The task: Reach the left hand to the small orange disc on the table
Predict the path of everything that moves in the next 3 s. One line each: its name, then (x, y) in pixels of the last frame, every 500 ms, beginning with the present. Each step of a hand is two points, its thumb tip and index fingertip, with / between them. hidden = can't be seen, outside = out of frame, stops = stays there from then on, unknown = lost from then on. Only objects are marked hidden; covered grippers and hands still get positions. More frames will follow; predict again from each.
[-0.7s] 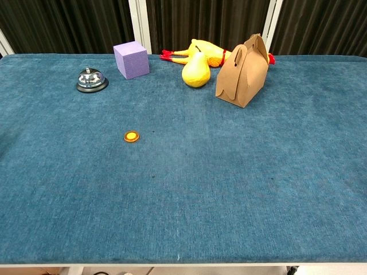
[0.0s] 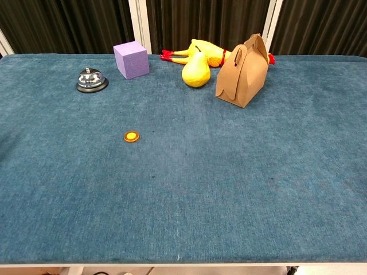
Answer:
left robot hand: outside (32, 159)/(63, 89) (106, 149)/(134, 101) (132, 146)/(151, 119) (135, 144)/(148, 125) (132, 143)/(141, 128) (124, 137)/(132, 127)

